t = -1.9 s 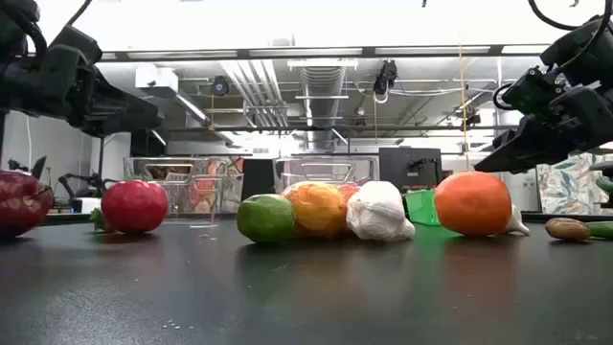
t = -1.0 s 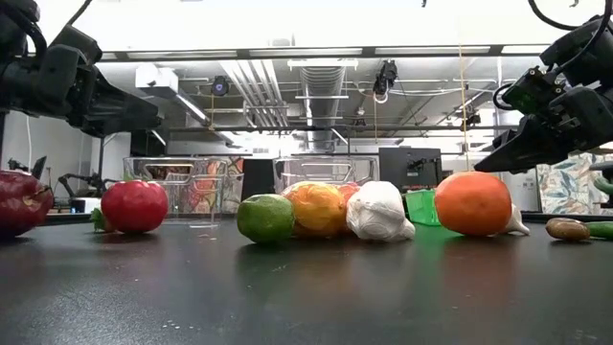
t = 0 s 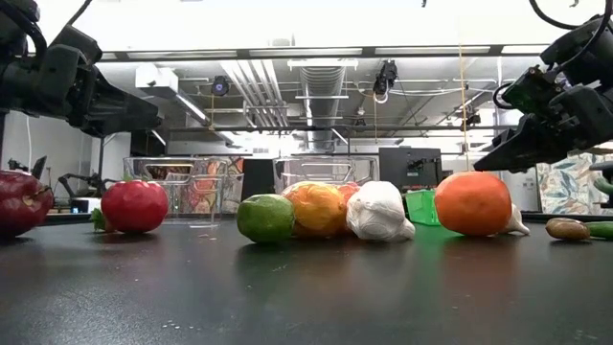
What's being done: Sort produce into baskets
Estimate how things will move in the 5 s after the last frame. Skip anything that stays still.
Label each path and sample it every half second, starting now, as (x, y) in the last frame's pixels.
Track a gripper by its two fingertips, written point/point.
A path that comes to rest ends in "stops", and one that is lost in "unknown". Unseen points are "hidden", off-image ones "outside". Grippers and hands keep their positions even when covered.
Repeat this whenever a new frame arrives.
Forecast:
dark red apple: (15, 204) (15, 204) (15, 204) (15, 204) (15, 204) (15, 204) (15, 204) (15, 204) (17, 204) (8, 202) (3, 202)
left gripper: (161, 123)/(158, 110) (161, 123)/(158, 110) (161, 112)/(158, 86) outside outside outside outside (2, 159)/(0, 153) (24, 173)/(0, 167) (22, 187)/(0, 182) (9, 185)/(0, 183)
right gripper: (473, 166)/(477, 170) (464, 109)/(466, 115) (447, 53)/(448, 63) (430, 45)/(431, 56) (416, 69)/(418, 79) (408, 82)/(411, 92) (407, 82)/(410, 92) (405, 77)/(408, 86) (405, 72)/(407, 82) stops

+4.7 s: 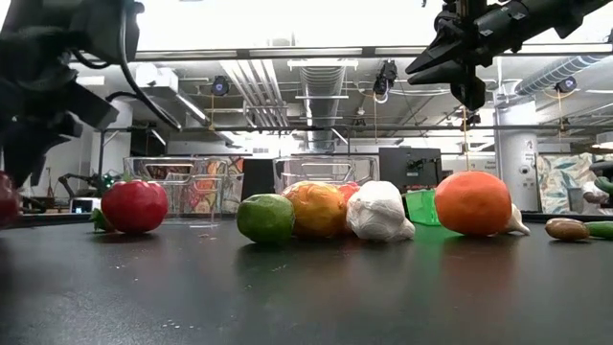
dark red apple: (2, 201) (3, 202) (4, 202) (2, 203) (3, 188) (4, 163) (5, 138) (98, 53) (174, 42) (200, 106) (191, 168)
left gripper: (13, 192)/(0, 187) (6, 181)/(0, 180) (0, 174)/(0, 176) (0, 181)/(0, 183) (1, 168)/(0, 170) (2, 141)/(0, 144) (3, 114)/(0, 118) outside outside (193, 96)/(213, 93) (186, 158)/(206, 158)
right gripper: (405, 71)/(407, 81) (405, 71)/(407, 81) (405, 72)/(407, 82) (405, 73)/(407, 82) (405, 73)/(407, 82) (405, 73)/(407, 82) (405, 73)/(407, 82) (401, 64)/(402, 74) (393, 37)/(394, 47) (385, 1)/(385, 12) (397, 46)/(400, 55)

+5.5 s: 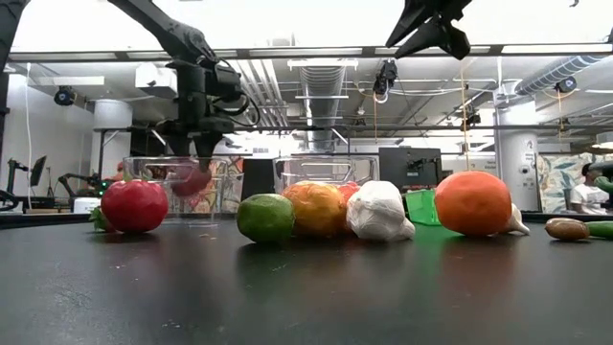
dark red apple: (189, 179) (185, 192) (182, 204) stops
white garlic bulb: (378, 212) (378, 212) (378, 212) (378, 212) (376, 212) (372, 212) (361, 159) (351, 119) (343, 98) (350, 111) (357, 125)
left gripper: (184, 171)/(205, 172) (197, 120)/(213, 111) (210, 69)/(220, 50) (199, 45)/(205, 20) (178, 61)/(186, 42) (166, 64)/(176, 43) (161, 65)/(168, 42) (152, 70)/(163, 42) (139, 77)/(159, 42) (131, 66)/(153, 33) (123, 56)/(147, 23)
right gripper: (387, 46)/(394, 58) (396, 52)/(400, 72) (404, 58)/(406, 86) (377, 125)/(403, 151) (361, 166)/(392, 184) (370, 192)/(393, 200) (365, 137)/(386, 150) (356, 98)/(373, 112) (345, 82)/(358, 94) (352, 99)/(364, 108) (358, 116)/(370, 122)

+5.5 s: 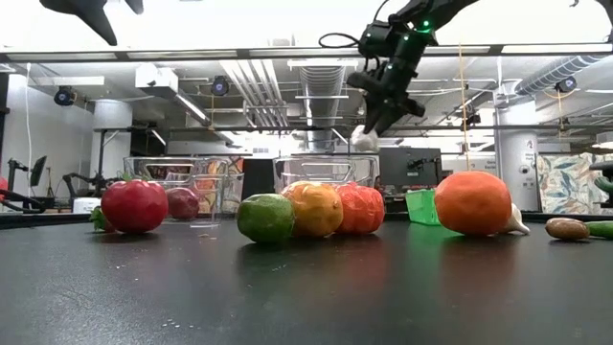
white garlic bulb: (364, 139) (436, 158) (440, 179) hidden hidden hidden hidden hidden hidden hidden hidden
left gripper: (115, 45)/(141, 13) (118, 52)/(143, 23) (120, 53)/(144, 24) (122, 53)/(143, 23) (135, 81)/(164, 64) (147, 129)/(174, 110) (129, 148)/(163, 136) (122, 172)/(158, 167) (121, 192)/(159, 191) (123, 195)/(163, 193) (126, 189)/(168, 186)
right gripper: (365, 133)/(375, 136) (435, 151)/(445, 149) (439, 175)/(450, 173) (434, 177)/(448, 175) (425, 165)/(445, 164) (424, 165)/(445, 164) stops

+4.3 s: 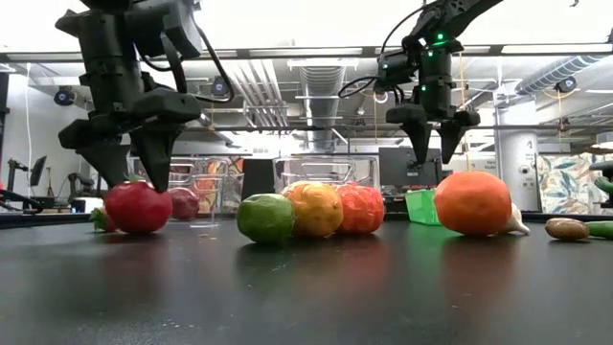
red tomato: (138, 206) (141, 206) (143, 196) (141, 195) (147, 151) (175, 148) (196, 149) (196, 169) (196, 188) (194, 203) (183, 204)
left gripper: (123, 195)/(162, 193) (125, 196)/(166, 193) (127, 184)/(168, 183) (126, 181)/(163, 181) (136, 136)/(166, 134) (164, 136)/(188, 133) (187, 134)/(208, 130) (192, 127)/(211, 118) (197, 120)/(214, 107) (202, 106)/(217, 88) (206, 82)/(222, 62)
right gripper: (421, 165)/(445, 164) (420, 165)/(445, 164) (419, 165)/(444, 164) (419, 165)/(444, 164) (419, 165)/(444, 164) (419, 165)/(444, 164) (415, 159)/(441, 160) (399, 132)/(424, 139) (382, 105)/(406, 118) (354, 80)/(380, 102) (300, 91)/(334, 120)

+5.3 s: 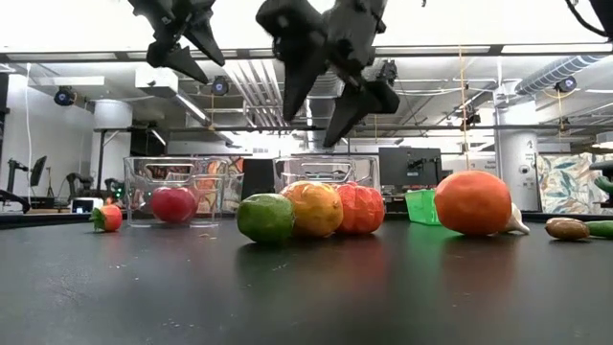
yellow-orange lemon: (310, 209) (310, 209) (309, 207) (302, 189) (275, 102) (319, 146) (320, 177) (313, 196) (310, 206) stops
left gripper: (208, 83)/(224, 65) (204, 80)/(220, 61) (195, 70)/(210, 50) (188, 62)/(202, 41) (187, 62)/(201, 40) (171, 64)/(184, 31) (169, 65)/(173, 16) (178, 90)/(183, 48) (207, 121)/(209, 98) (239, 164)/(244, 158) (251, 201)/(268, 198)
right gripper: (286, 122)/(325, 148) (283, 179)/(323, 185) (282, 189)/(318, 190) (278, 178)/(311, 177) (262, 84)/(298, 92) (313, 137)/(331, 137) (313, 170)/(330, 167) (317, 166)/(335, 165) (342, 99)/(360, 109) (381, 37)/(401, 57) (407, 34)/(431, 55)

